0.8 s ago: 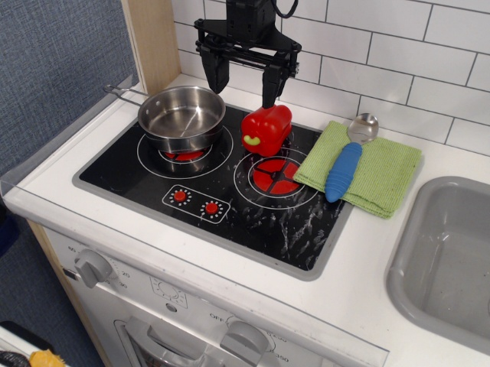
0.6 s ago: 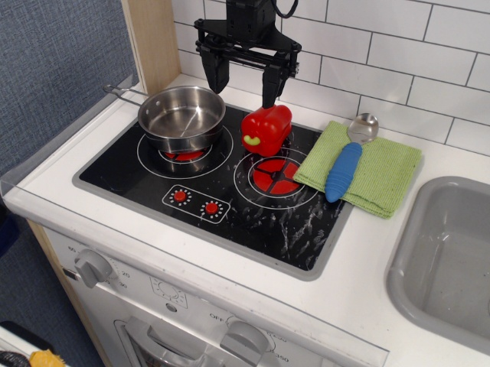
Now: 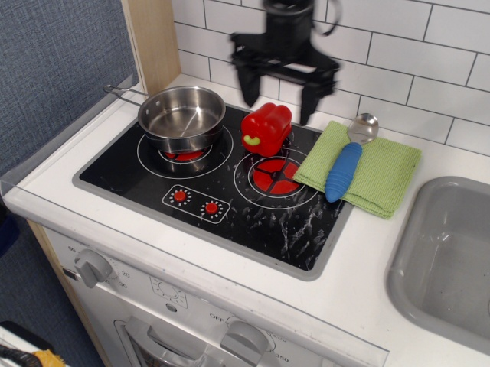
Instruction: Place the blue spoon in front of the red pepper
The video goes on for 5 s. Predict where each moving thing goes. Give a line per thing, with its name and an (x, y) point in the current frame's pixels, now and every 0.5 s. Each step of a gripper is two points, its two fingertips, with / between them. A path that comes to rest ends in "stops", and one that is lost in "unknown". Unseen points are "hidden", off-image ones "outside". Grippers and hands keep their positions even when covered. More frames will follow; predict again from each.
spoon with blue handle: (350, 158) (350, 158) (350, 158) (350, 158) (350, 159) (353, 159) (354, 159) (353, 158) (352, 159) (343, 130) (290, 112)
black robot gripper: (250, 106)/(304, 125) (293, 141)/(347, 161) (319, 161)/(373, 182) (317, 166)/(370, 188) (323, 172)/(360, 187) (332, 174)/(354, 183) (330, 172)/(358, 183) (319, 172)/(367, 191) (324, 175)/(360, 190) (315, 151)/(346, 161) (258, 136)/(289, 146)

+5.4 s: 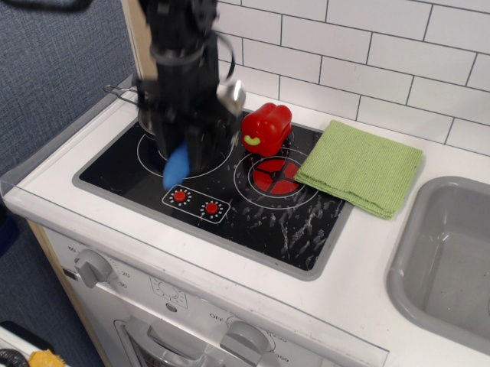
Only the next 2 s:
spoon with blue handle: (202, 135) (183, 155) (192, 171) (196, 178) (198, 180)
black robot gripper: (168, 160)/(196, 171) (148, 181)/(175, 192) (159, 192)/(186, 202) (163, 188)/(198, 202) (162, 175)/(212, 196)

